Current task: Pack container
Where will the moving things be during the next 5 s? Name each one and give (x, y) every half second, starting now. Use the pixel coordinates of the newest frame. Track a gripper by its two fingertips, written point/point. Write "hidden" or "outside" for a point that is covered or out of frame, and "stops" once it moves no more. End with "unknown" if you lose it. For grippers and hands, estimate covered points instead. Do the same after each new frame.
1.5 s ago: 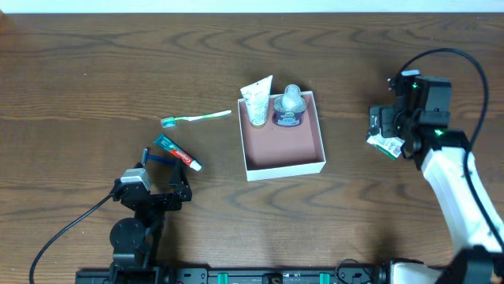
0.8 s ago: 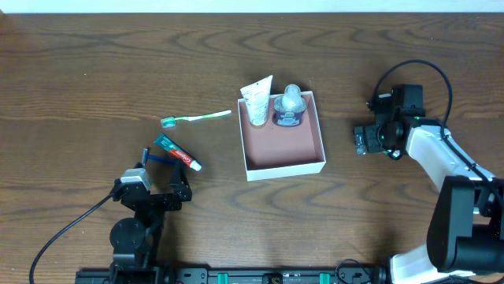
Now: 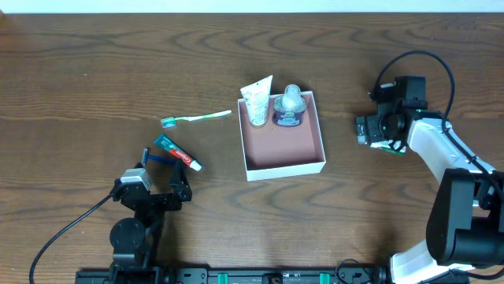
small green and white soap box: (388, 142) (388, 140) (387, 138) (384, 131) (381, 126) (380, 125) (378, 125) (376, 126) (377, 132) (381, 127) (353, 115)
robot's right gripper: (359, 129)/(393, 123) (361, 132)/(395, 125) (366, 145)/(401, 146) (361, 139)/(393, 145) (362, 107)/(397, 102) (359, 125)/(390, 113) (360, 132)/(386, 129) (364, 133)/(382, 134) (364, 139)/(382, 142) (377, 127)/(397, 130) (331, 125)/(351, 121)

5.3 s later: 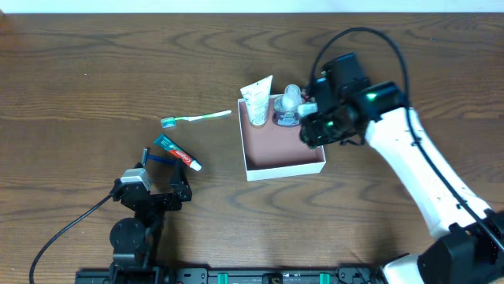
small green and white soap box: (312, 124) (306, 133) (304, 141) (297, 144) stops
robot's left gripper: (141, 163)/(179, 161) (141, 163)/(179, 161) (141, 163)/(179, 161) (141, 163)/(179, 161) (141, 163)/(179, 161) (141, 163)/(179, 161) (141, 163)/(179, 161) (141, 167)/(181, 157) (166, 161)/(199, 150) (166, 150)/(189, 129) (169, 161)/(190, 140)
robot's right gripper: (301, 139)/(321, 133) (294, 145)/(314, 141) (292, 141)/(316, 135) (295, 148)/(322, 142) (341, 119)/(383, 118) (420, 109)/(460, 128) stops

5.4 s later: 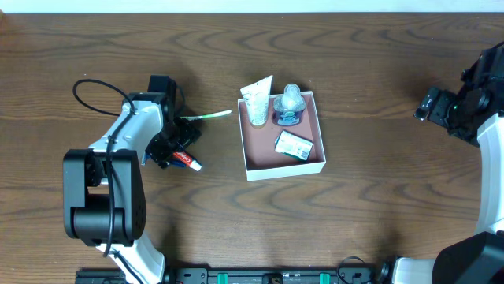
Colgate toothpaste tube: (178, 152) (178, 152) (178, 152) (179, 153) (188, 155) (198, 157) (204, 132) (265, 138) hidden hidden (283, 163)
robot's left gripper: (170, 160)/(192, 141) (171, 155)/(193, 137) (170, 149)/(193, 132) (170, 158)/(189, 145) (179, 158)/(186, 154) (199, 157)/(202, 155) (207, 131)/(211, 130) (273, 135)/(275, 136) (276, 143)/(277, 145) (282, 137)/(285, 158) (278, 128)/(290, 150)

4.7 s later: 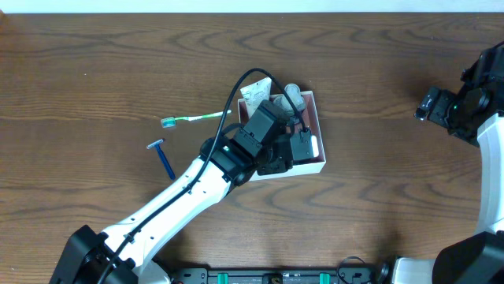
blue disposable razor: (162, 159) (162, 159) (162, 159) (162, 159) (162, 159) (162, 159) (162, 159) (163, 160) (164, 163) (181, 147) (228, 125)
robot's left gripper: (289, 134)/(293, 155) (230, 127)/(250, 142) (134, 154)/(167, 141) (155, 172)/(183, 159) (158, 172)/(184, 157) (155, 168)/(179, 154) (156, 166)/(179, 152) (155, 169)/(177, 157) (162, 162)/(163, 162) (176, 145)/(177, 145) (247, 125)/(248, 126)

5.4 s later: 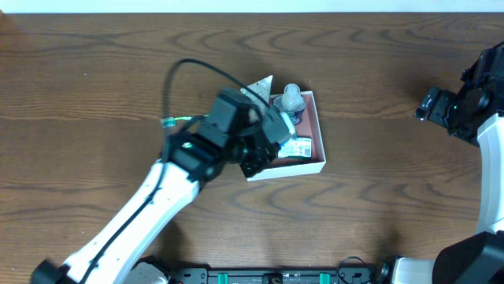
blue disposable razor: (276, 139) hidden hidden hidden (270, 163) stops
robot's left gripper: (280, 148)/(280, 149) (273, 136)/(276, 153) (280, 131)/(287, 154) (216, 129)/(241, 148) (172, 87)/(201, 94) (189, 99)/(210, 116) (192, 104)/(211, 121) (190, 114)/(211, 127) (187, 110)/(211, 121) (189, 110)/(212, 122) (189, 117)/(213, 127)

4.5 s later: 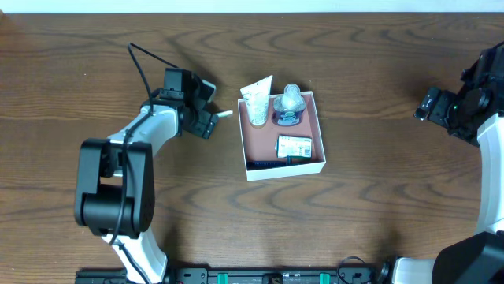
green and white toothbrush: (198, 120) (202, 123) (206, 129) (206, 132) (204, 137) (199, 121) (228, 114) (272, 125) (280, 130) (278, 133) (276, 136)
robot's left gripper: (189, 110)/(212, 122) (189, 117)/(213, 127) (197, 131)/(209, 133) (197, 148)/(207, 148) (203, 150)/(203, 150) (198, 144)/(199, 144) (222, 137)/(223, 137) (262, 143)/(262, 144) (261, 143)/(262, 144) (256, 127)/(271, 153) (238, 125)/(262, 162)

